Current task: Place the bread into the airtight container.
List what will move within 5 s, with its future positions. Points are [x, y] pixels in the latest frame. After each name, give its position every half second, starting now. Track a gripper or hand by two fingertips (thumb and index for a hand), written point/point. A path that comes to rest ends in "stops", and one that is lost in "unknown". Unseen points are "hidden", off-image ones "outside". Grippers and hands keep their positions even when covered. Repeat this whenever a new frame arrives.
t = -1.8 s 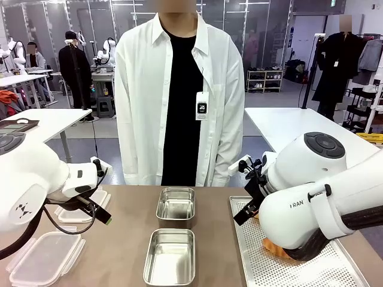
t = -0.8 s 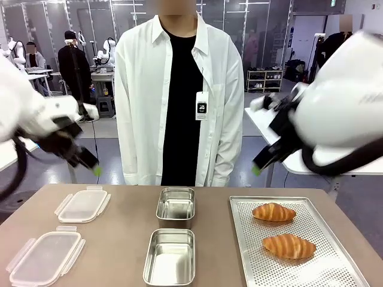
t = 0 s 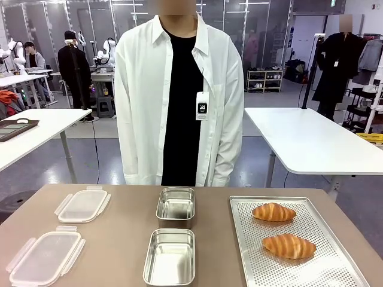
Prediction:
robot's right gripper: outside outside outside outside [363, 142]/outside [334, 175]/[347, 203] [316, 189]/[324, 218] [304, 197]/[310, 224] [304, 197]/[310, 224] [301, 206]/[308, 232] [297, 223]/[304, 248]

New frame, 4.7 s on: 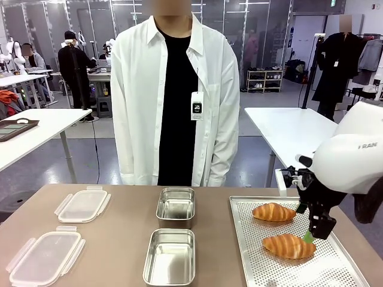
large croissant: [289, 246] [289, 246] [289, 246] [289, 246] [289, 246] [288, 245] [282, 238] [273, 228] [233, 233] [180, 250] [178, 248]
robot's right gripper: [300, 214]/[307, 239] [296, 225]/[303, 249] [290, 227]/[295, 249] [289, 232]/[295, 254] [290, 241]/[293, 255] [289, 241]/[293, 256] [290, 237]/[292, 243] [281, 225]/[282, 229] [235, 235]/[236, 240] [186, 251]/[185, 256] [182, 249]/[182, 254]

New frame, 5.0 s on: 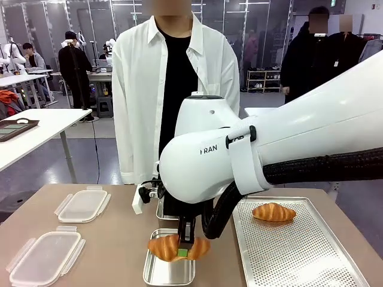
large croissant: [178, 248] [175, 241] [173, 240] [172, 249] [173, 253] [173, 249] [174, 252] [177, 260] stops
robot's right gripper: [182, 249]/[182, 254] [181, 248]/[180, 253] [171, 238]/[167, 241] [178, 256]/[172, 258] [171, 257]/[164, 258] [177, 252]/[160, 254] [185, 246]/[161, 249] [190, 243]/[158, 246] stops

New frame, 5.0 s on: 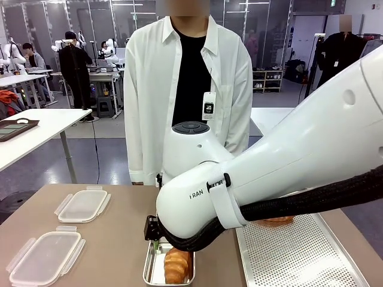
large translucent plastic lid: [46, 258] [46, 258] [46, 258] [46, 258] [75, 232] [123, 188] [150, 213] [171, 255] stops
hand on the left: [144, 192]/[140, 197] [146, 185]/[143, 190] [114, 178]/[111, 183] [53, 219]/[45, 227] [53, 214]/[47, 226] [95, 170]/[97, 187] [123, 203]/[120, 219] [148, 256]/[136, 268] [148, 256]/[138, 271] [149, 257]/[140, 273] [150, 257]/[142, 275]
hand on the right: outside outside [150, 160]/[145, 170] [102, 211]/[105, 225] [106, 213]/[110, 228] [153, 175]/[152, 188] [175, 210]/[180, 225] [191, 263]/[203, 282] [190, 266]/[202, 283] [189, 268]/[200, 285] [186, 266]/[196, 281]
robot's right gripper: [189, 243]/[157, 246] [199, 215]/[164, 225] [249, 166]/[218, 179] [309, 133]/[293, 143] [304, 157]/[296, 169] [306, 171]/[297, 180] [312, 165]/[305, 173] outside outside stops

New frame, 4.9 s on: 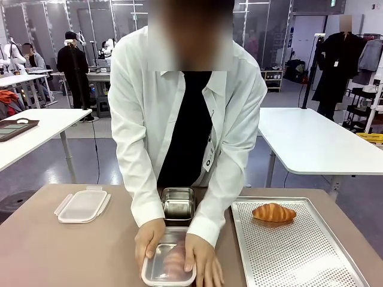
hand on the left: [149, 257]/[142, 275] [153, 258]/[143, 277] [153, 235]/[144, 249] [153, 206]/[146, 213] [153, 178]/[147, 178] [143, 188]/[138, 193] [156, 188]/[152, 194] [172, 188]/[166, 194] [177, 187]/[171, 193] [168, 188]/[163, 194] [156, 189]/[151, 194]
hand on the right: [188, 270]/[199, 286] [178, 249]/[184, 262] [192, 223]/[196, 232] [211, 195]/[215, 202] [230, 167]/[234, 172] outside outside outside outside outside outside
robot's right gripper: outside outside outside outside outside [355, 157]/[364, 166] [298, 169]/[305, 186] [281, 183]/[286, 202] [281, 185]/[285, 204] [279, 185]/[284, 204] [275, 193]/[280, 211]

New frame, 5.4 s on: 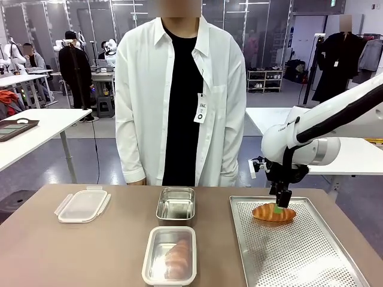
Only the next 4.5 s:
small croissant: [274, 212] [274, 212] [274, 212] [274, 210] [274, 200] [263, 184] [220, 193] [185, 200] [181, 198] [180, 194]
robot's right gripper: [273, 195]/[277, 212] [273, 201]/[276, 216] [273, 208]/[276, 222] [274, 210]/[276, 220] [275, 204]/[275, 208] [264, 189]/[264, 193] [217, 196]/[215, 201] [186, 203]/[183, 209] [184, 203]/[181, 208] [184, 200]/[181, 205]

